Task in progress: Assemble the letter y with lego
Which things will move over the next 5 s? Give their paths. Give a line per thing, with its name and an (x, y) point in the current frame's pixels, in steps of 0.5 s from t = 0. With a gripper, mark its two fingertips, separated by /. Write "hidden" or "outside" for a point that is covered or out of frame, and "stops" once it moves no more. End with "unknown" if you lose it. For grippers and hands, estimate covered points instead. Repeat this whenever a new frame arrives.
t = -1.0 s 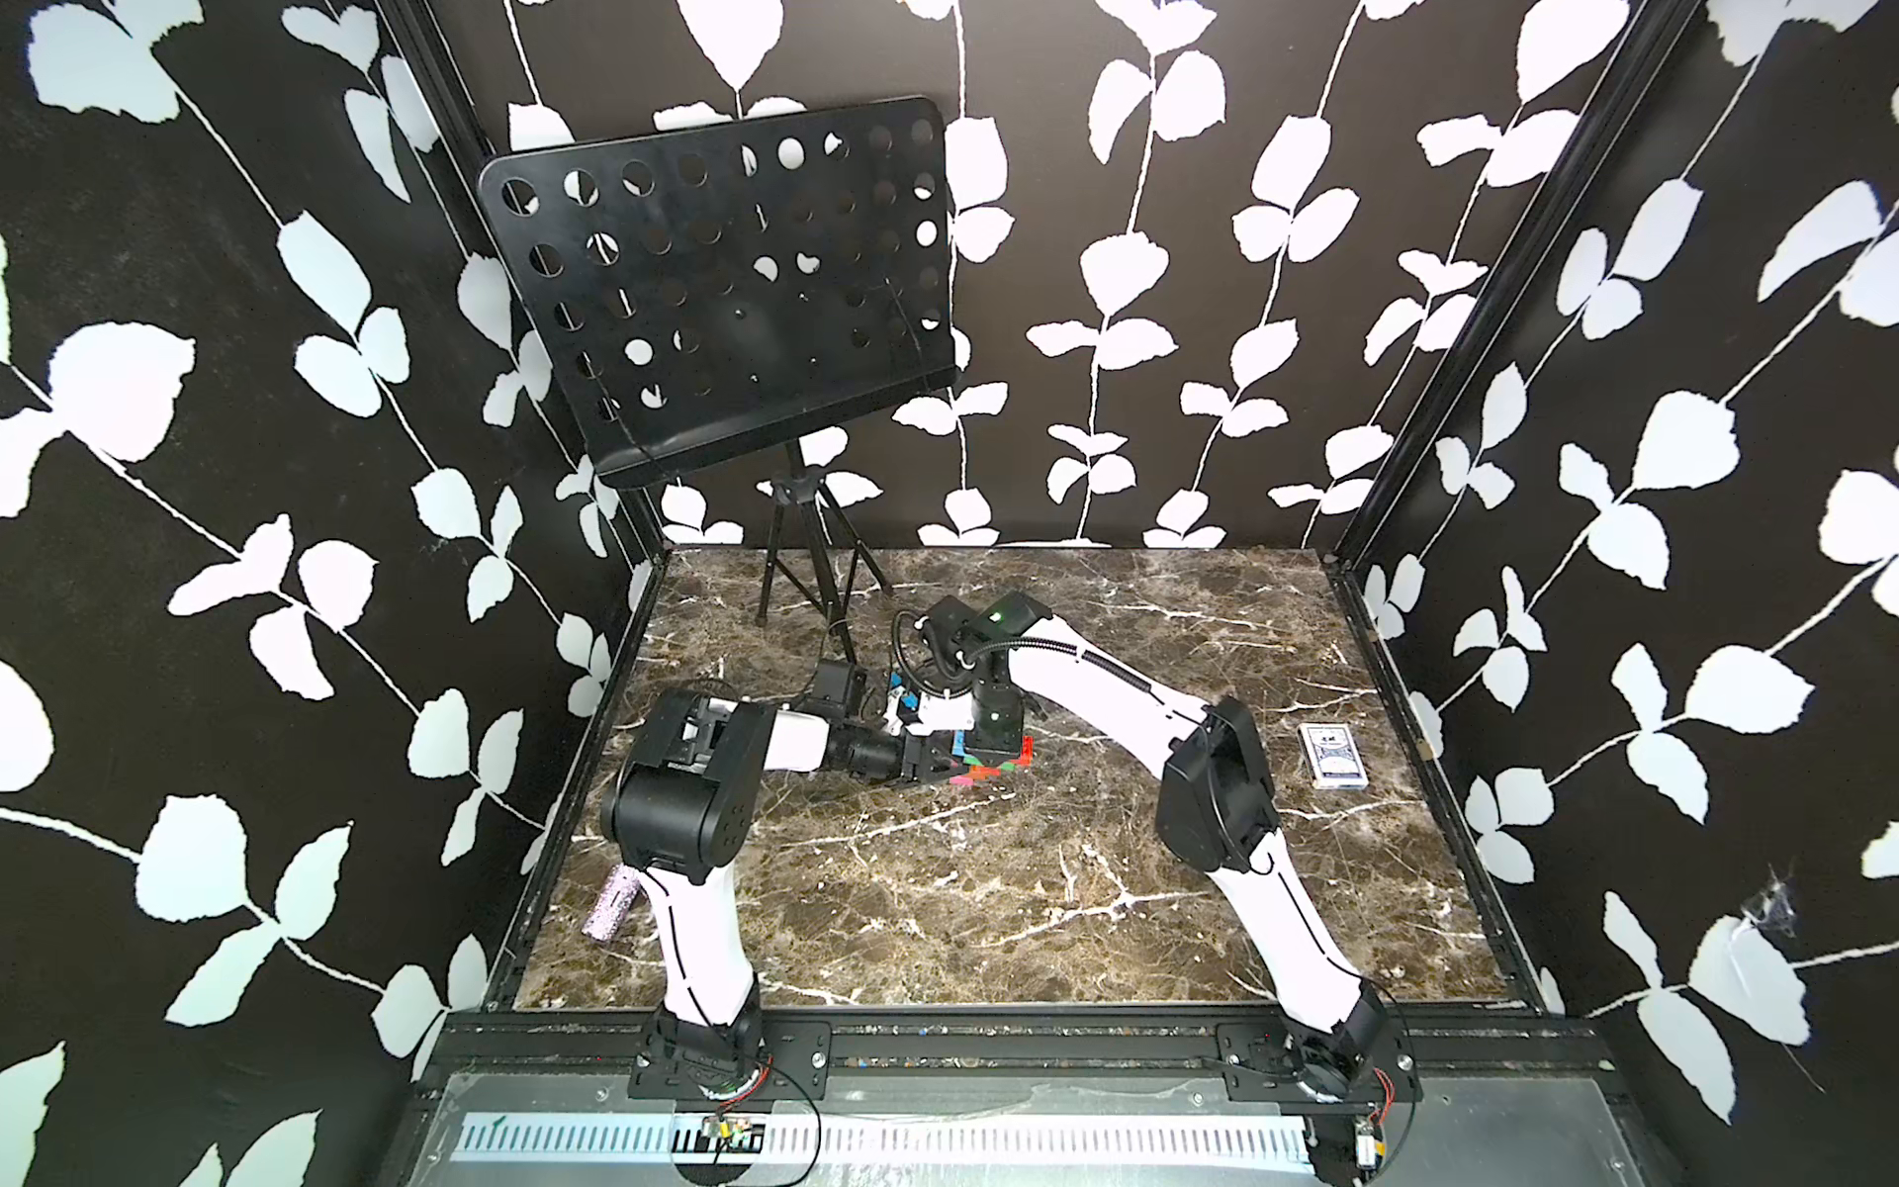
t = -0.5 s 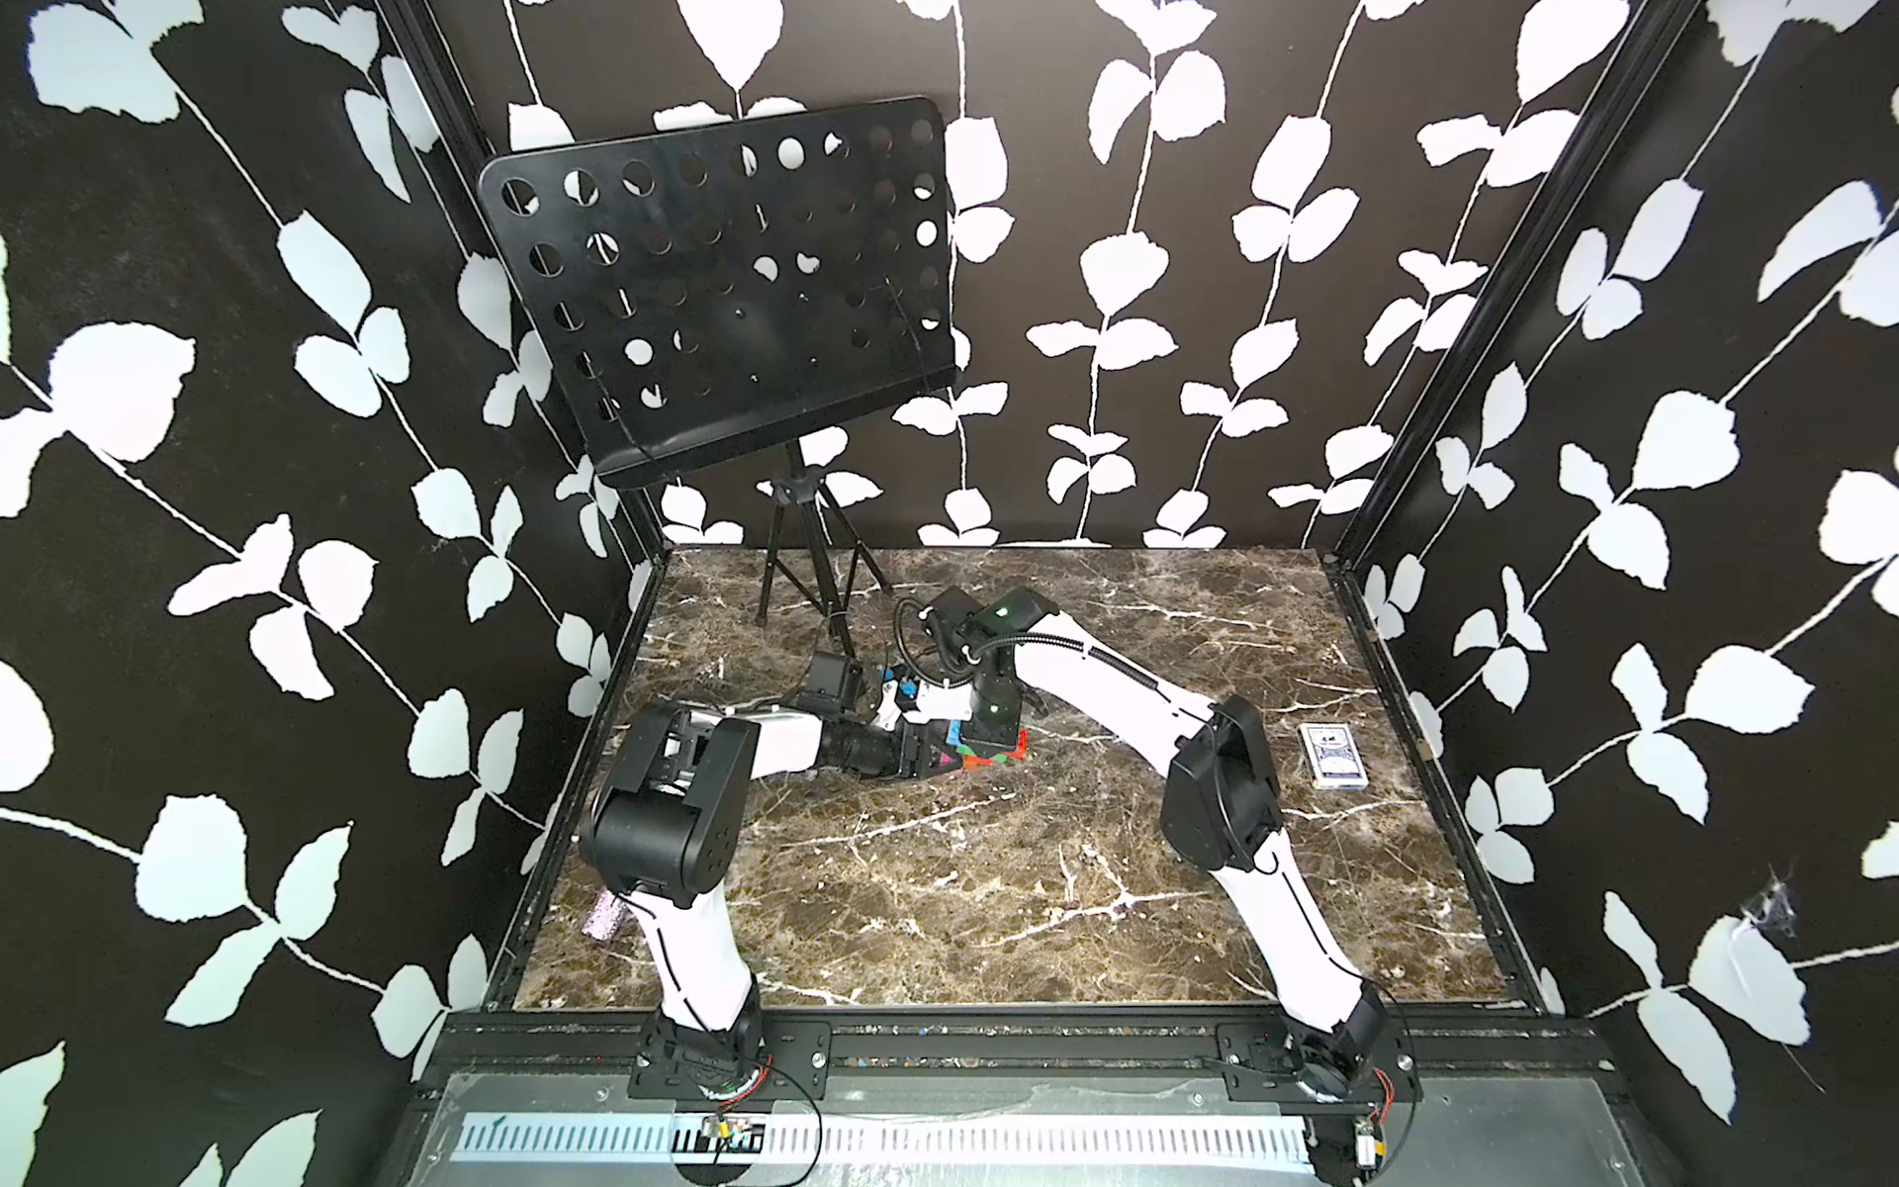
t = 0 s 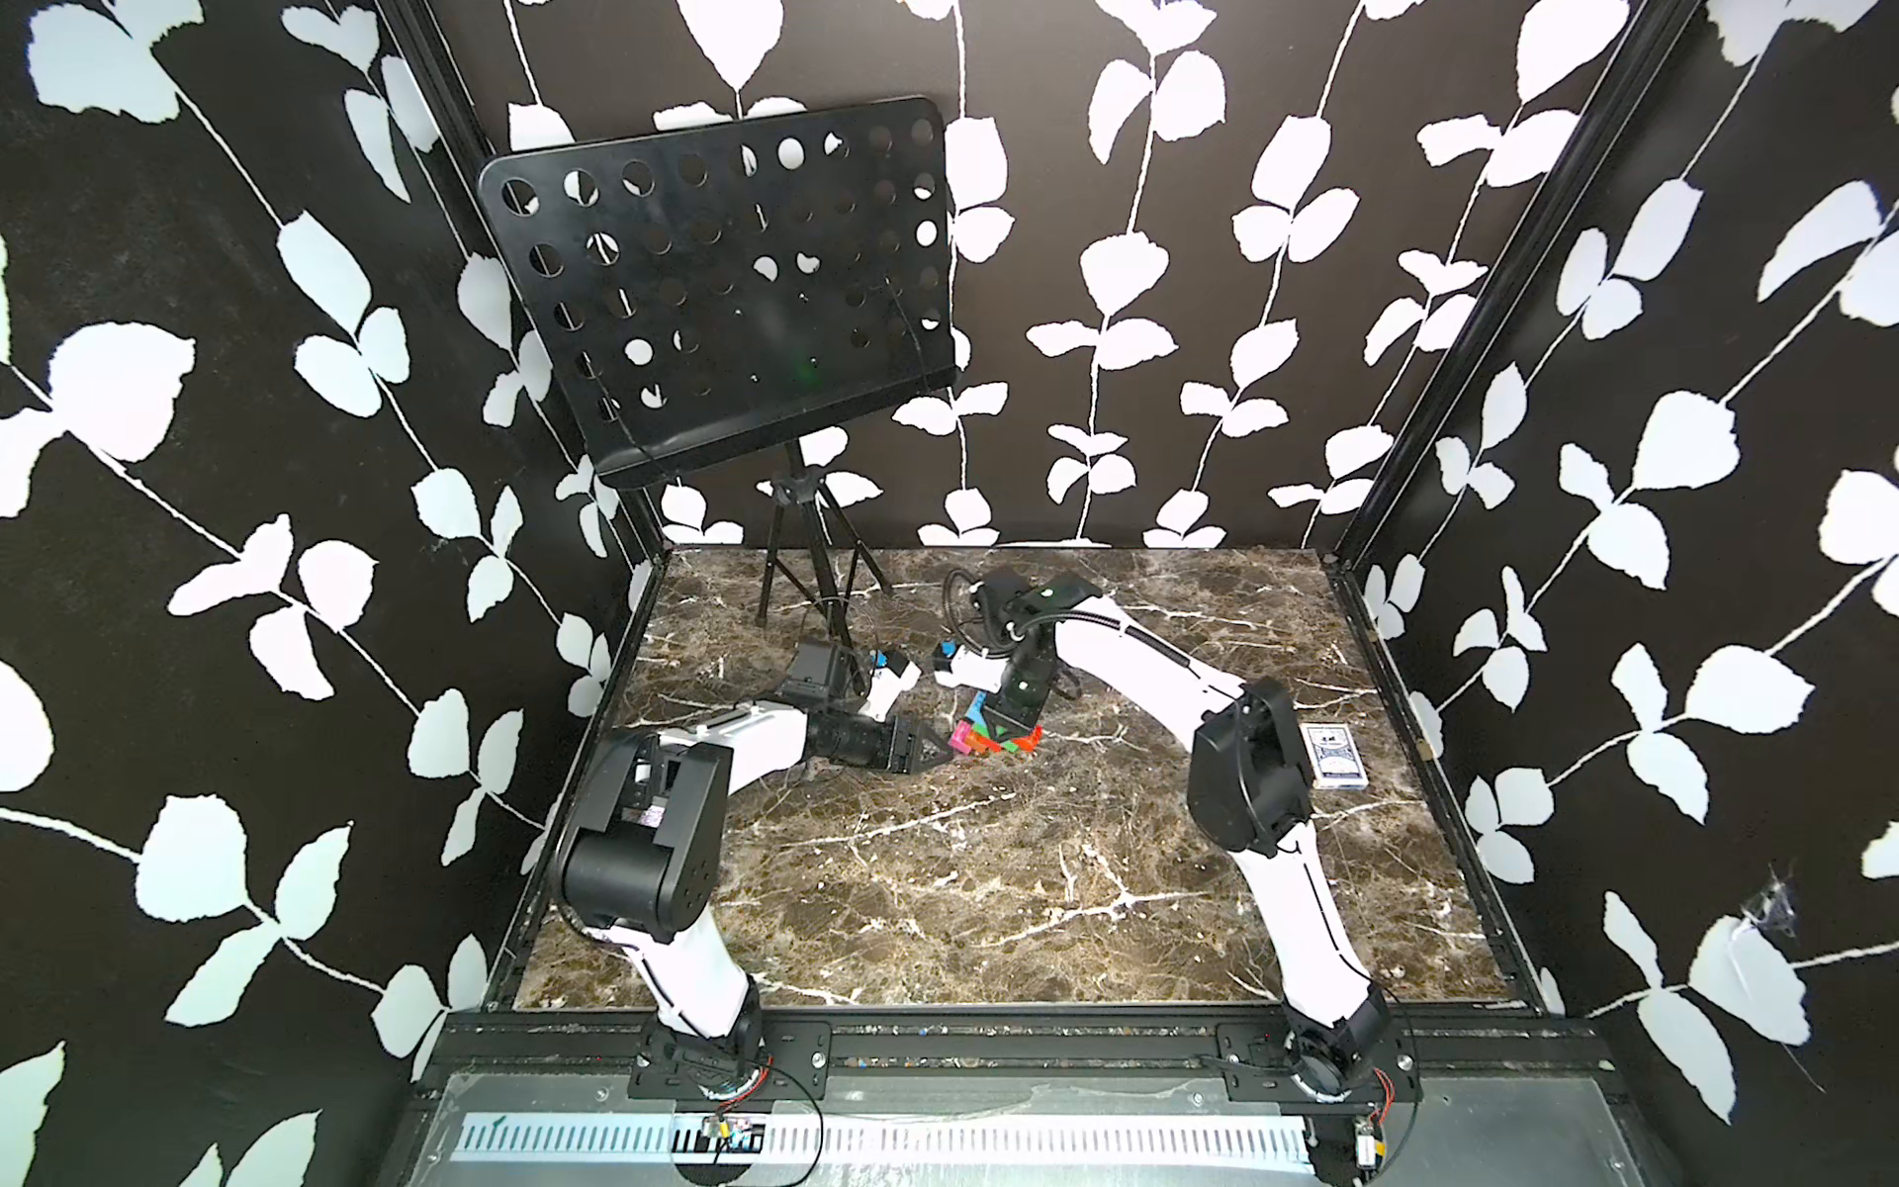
multicolored lego assembly: (994, 730) (1003, 727) (991, 727) (982, 724) (981, 724) (980, 724) (979, 717) (971, 700) (955, 715) (949, 724) (947, 741)
left gripper: (949, 760)/(949, 742) (932, 742)/(935, 724) (955, 769)/(970, 739) (961, 760)/(973, 733) (963, 753)/(975, 728) (964, 747)/(976, 723) (964, 736)/(978, 714) (971, 716)/(985, 692) (970, 724)/(981, 700) (957, 733)/(967, 710) (951, 748)/(967, 727)
right gripper: (991, 733)/(1009, 739) (1006, 721)/(1018, 736) (997, 712)/(1006, 727) (988, 709)/(997, 724) (988, 708)/(996, 723) (988, 707)/(994, 722) (1004, 677)/(1010, 692) (1065, 641)/(1071, 657) (1104, 663)/(1110, 681) (1122, 672)/(1128, 690) (1124, 681)/(1130, 699)

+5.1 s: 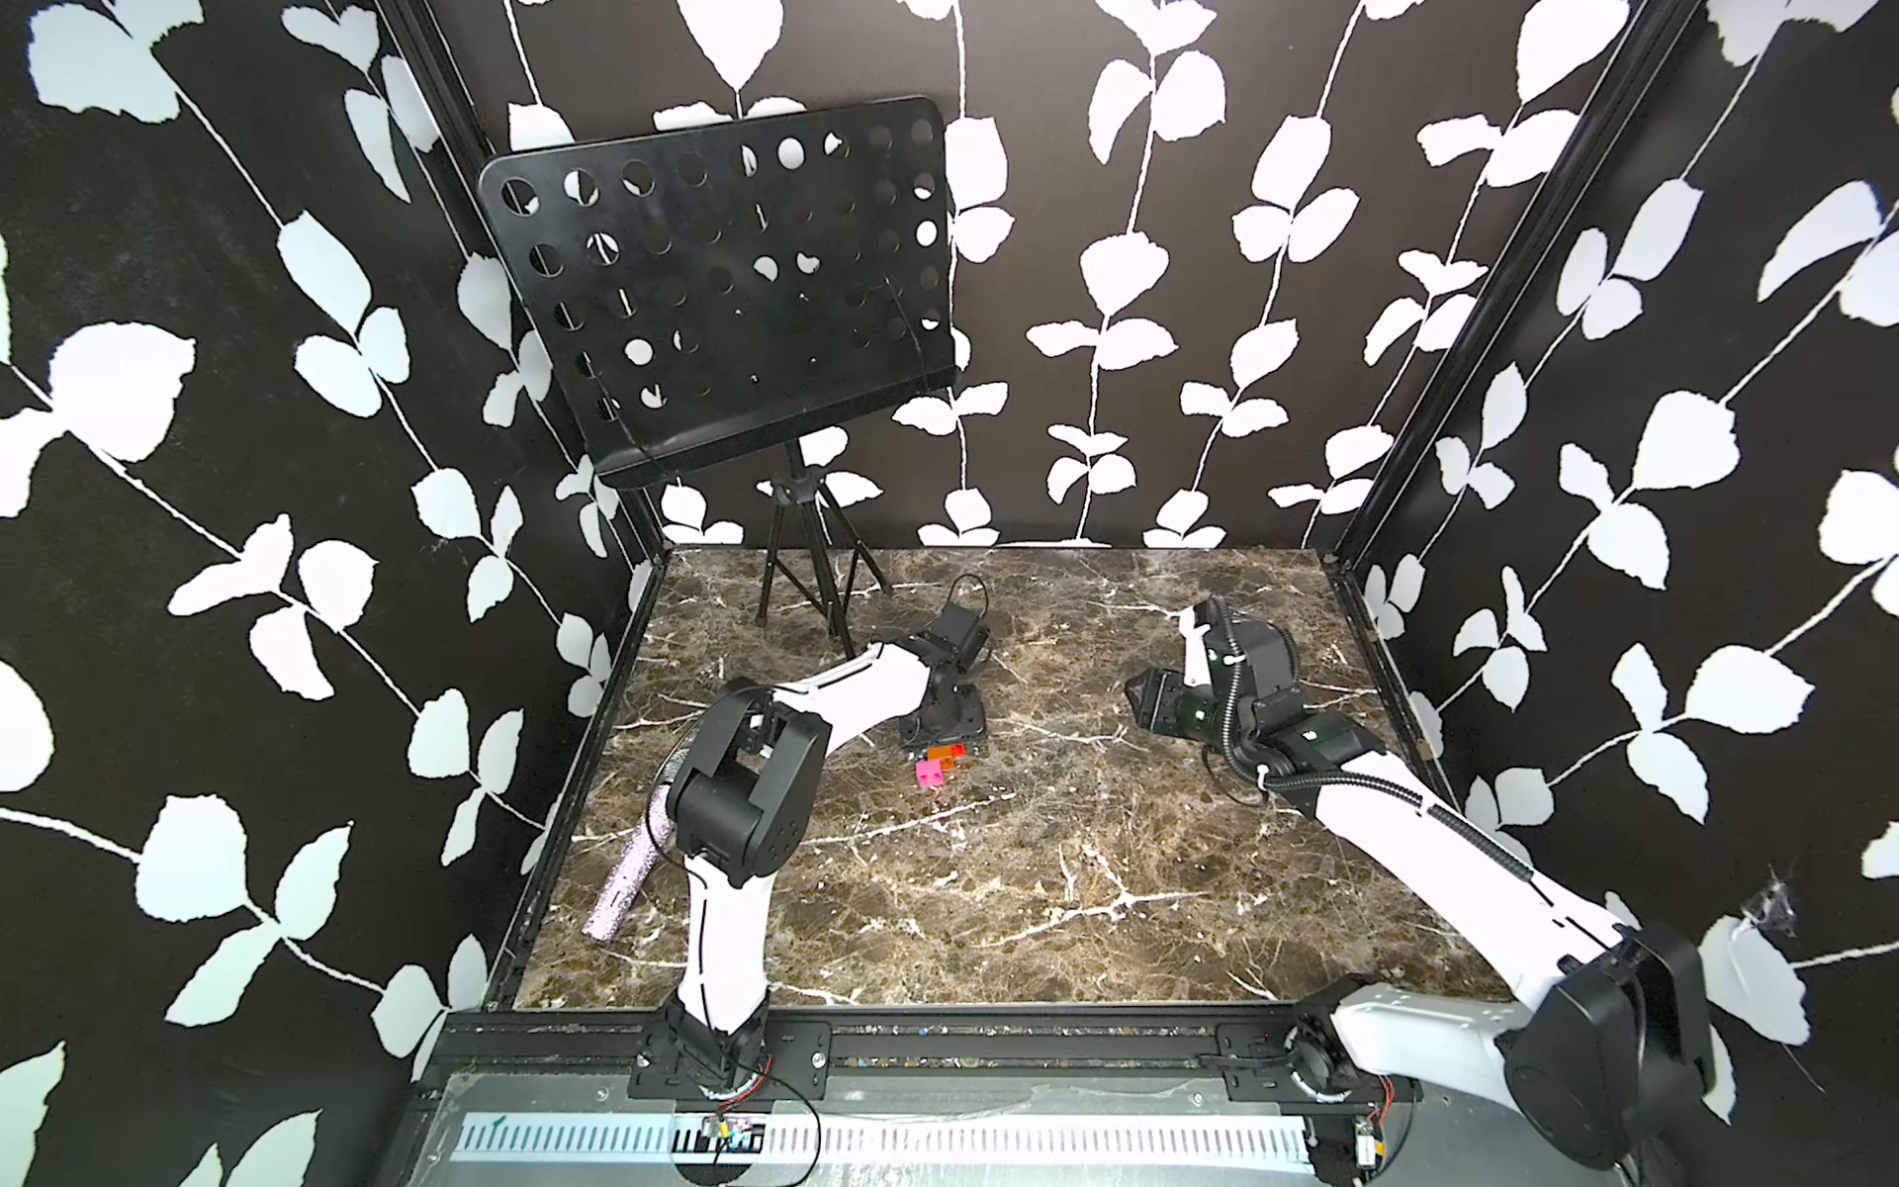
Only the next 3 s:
left gripper: (949, 751)/(967, 730) (922, 727)/(941, 711) (881, 691)/(881, 665) (807, 760)/(804, 733) stops
right gripper: (1125, 683)/(1130, 700) (1149, 676)/(1153, 696) (1190, 665)/(1190, 688) (1223, 712)/(1223, 736) (1214, 733)/(1214, 757) stops

